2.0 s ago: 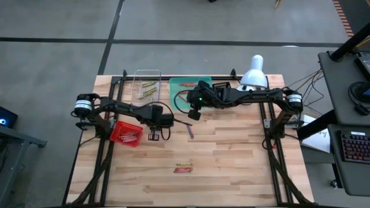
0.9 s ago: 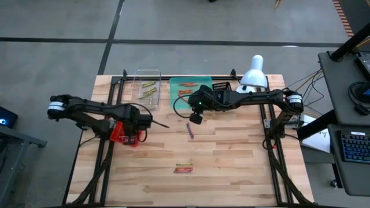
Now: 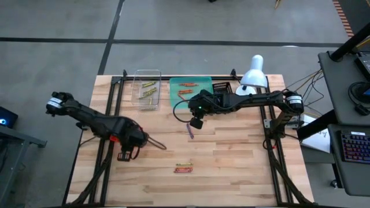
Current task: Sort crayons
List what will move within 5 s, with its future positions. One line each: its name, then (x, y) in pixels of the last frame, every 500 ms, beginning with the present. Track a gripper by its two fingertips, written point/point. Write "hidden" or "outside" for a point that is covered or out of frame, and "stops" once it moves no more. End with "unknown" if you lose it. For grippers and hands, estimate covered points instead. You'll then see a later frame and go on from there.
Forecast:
robot's left gripper: (131, 149)/(131, 149) (132, 150)/(132, 150) (136, 146)/(136, 146) (156, 133)/(156, 133) (159, 118)/(159, 118) (157, 108)/(157, 108) (159, 110)/(159, 110) (161, 111)/(161, 111) (162, 112)/(162, 112) stops
robot's right gripper: (191, 111)/(191, 109) (190, 113)/(191, 111) (190, 114)/(191, 112) (190, 124)/(191, 123) (190, 123)/(191, 122) (187, 129)/(188, 127) (188, 131)/(189, 130) (185, 132)/(186, 131) (184, 130)/(185, 129) (186, 128)/(187, 127) (185, 127)/(189, 124)

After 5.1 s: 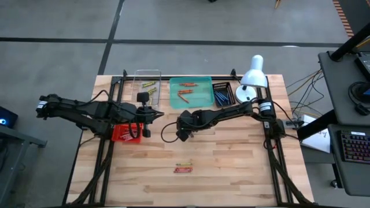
robot's right gripper: (185, 127)/(189, 123) (186, 128)/(189, 124) (188, 128)/(188, 128) (188, 127)/(188, 127) (185, 127)/(185, 127) (184, 129)/(187, 126) (186, 131)/(186, 130) (188, 117)/(188, 117) (211, 92)/(211, 92) (223, 88)/(223, 88) (222, 88)/(222, 88)

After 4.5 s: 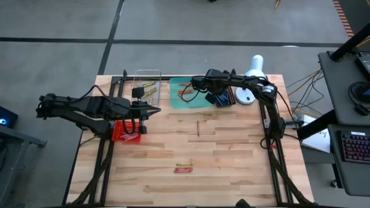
robot's right gripper: (223, 88)/(223, 88) (222, 88)/(222, 88) (222, 88)/(222, 88) (223, 89)/(223, 89) (223, 89)/(224, 87) (222, 92)/(225, 88) (208, 102)/(211, 99) (201, 120)/(204, 118) (199, 128)/(202, 126) (197, 128)/(199, 126) (197, 129)/(198, 128)

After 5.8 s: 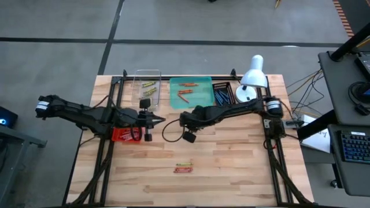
red crayon: hidden (175, 123) (171, 124) (171, 124) (170, 124) (165, 123) hidden hidden hidden hidden hidden
robot's left gripper: (165, 119)/(165, 119) (168, 124)/(168, 125) (170, 123)/(170, 129) (176, 124)/(176, 131) (175, 127)/(175, 127) (168, 127)/(168, 127) (153, 124)/(153, 124) (130, 129)/(130, 129) (122, 131)/(122, 132) (122, 131)/(123, 133) (141, 125)/(142, 127)
robot's right gripper: (190, 125)/(190, 125) (174, 122)/(174, 122) (171, 123)/(171, 123) (171, 124)/(171, 124) (171, 125)/(171, 124) (171, 122)/(171, 118) (171, 122)/(171, 117) (173, 123)/(172, 118) (173, 123)/(172, 118) (173, 124)/(173, 119) (178, 132)/(178, 127)

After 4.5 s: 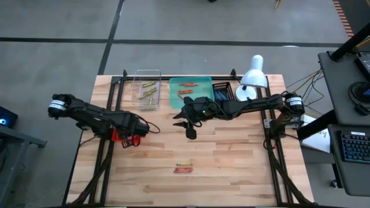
yellow crayon: (184, 165) (184, 165) (184, 165) (184, 165) (184, 165) (184, 165) (184, 164) (184, 162) (183, 160) (176, 149) (164, 125)
robot's left gripper: (122, 131)/(123, 133) (141, 125)/(142, 127) (158, 133)/(159, 136) (168, 150)/(168, 153) (179, 158)/(179, 161) (185, 161)/(185, 166) (184, 160)/(184, 165) (184, 160)/(184, 163) (184, 159)/(184, 159) (176, 149)/(176, 149) (164, 121)/(164, 121)
robot's right gripper: (173, 124)/(173, 119) (178, 132)/(178, 127) (182, 150)/(182, 145) (188, 162)/(188, 156) (195, 162)/(196, 156) stops

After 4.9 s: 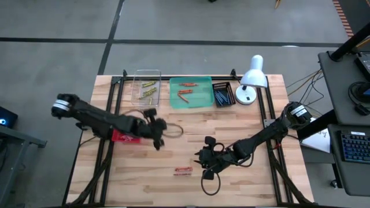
yellow crayon: (164, 125) hidden hidden hidden hidden hidden hidden (147, 90) stops
robot's left gripper: (166, 126)/(166, 126) (150, 100)/(150, 100) (142, 87)/(142, 87) (143, 84)/(143, 84) (144, 86)/(144, 86) (145, 85)/(146, 86) (144, 85)/(145, 87) (161, 99)/(162, 100) (170, 127)/(170, 129) (172, 135)/(173, 137) (172, 135)/(173, 136)
robot's right gripper: (194, 160)/(195, 155) (194, 159)/(194, 154) (196, 147)/(197, 142) (195, 134)/(196, 130) (195, 134)/(196, 129) (195, 134)/(196, 129) (195, 134)/(196, 129) (190, 147)/(190, 142) (184, 162)/(184, 157) (187, 169)/(187, 164) (188, 168)/(188, 163)

